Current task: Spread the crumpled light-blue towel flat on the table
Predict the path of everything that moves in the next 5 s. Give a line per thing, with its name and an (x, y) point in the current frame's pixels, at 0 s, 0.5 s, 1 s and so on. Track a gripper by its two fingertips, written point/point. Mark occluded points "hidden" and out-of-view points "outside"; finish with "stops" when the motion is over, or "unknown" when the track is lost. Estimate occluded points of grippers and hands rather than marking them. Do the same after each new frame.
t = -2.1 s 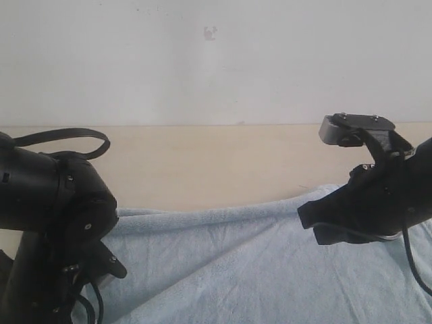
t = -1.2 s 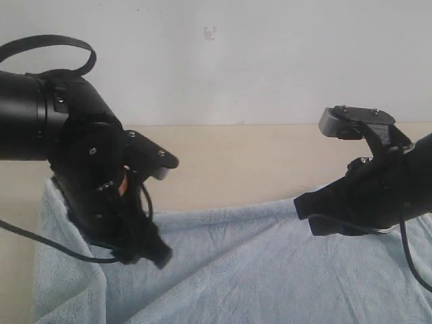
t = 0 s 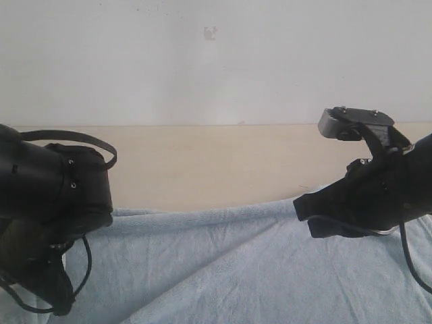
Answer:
light-blue towel: (231, 266) (230, 266) (229, 266) (228, 266) (226, 265) (224, 265) (224, 265) (224, 265) (224, 265) (224, 261) (224, 255)
robot's left gripper: (10, 275)/(12, 278) (110, 252)/(113, 254) (23, 288)/(25, 290) (72, 295)/(74, 297) outside (46, 236)/(48, 237) (96, 213)/(98, 213) (74, 196)/(76, 196) (63, 216)/(65, 216) (60, 213)/(62, 214) (66, 192)/(68, 192)
robot's right gripper: (310, 230)/(310, 230) (309, 230)/(309, 230) (308, 231)/(308, 231) (304, 224)/(305, 224) (305, 224)/(305, 224) (325, 200)/(326, 200) (366, 201)/(366, 201) (377, 184)/(377, 184) (398, 197)/(398, 197) (399, 201)/(400, 201) (414, 189)/(414, 189)

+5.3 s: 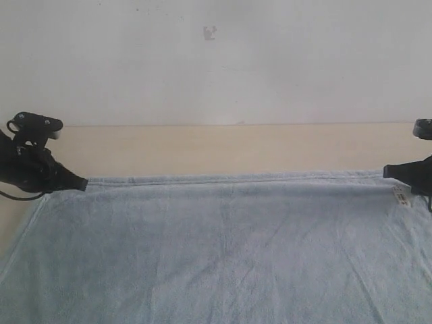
light-blue towel: (223, 251) (223, 246) (223, 241) (224, 238) (224, 236) (223, 230) stops
robot's left gripper: (65, 182)/(67, 183) (67, 186)/(69, 186) (83, 164)/(85, 164) (84, 150)/(86, 150) (81, 183)/(83, 183) (83, 176)/(85, 177) (81, 159)/(83, 159) outside/(2, 131) outside outside outside
robot's right gripper: (416, 187)/(416, 187) (413, 188)/(413, 188) (398, 173)/(398, 173) (388, 168)/(388, 168) (386, 179)/(386, 179) (387, 179)/(387, 179) (397, 128)/(397, 128) outside outside outside outside

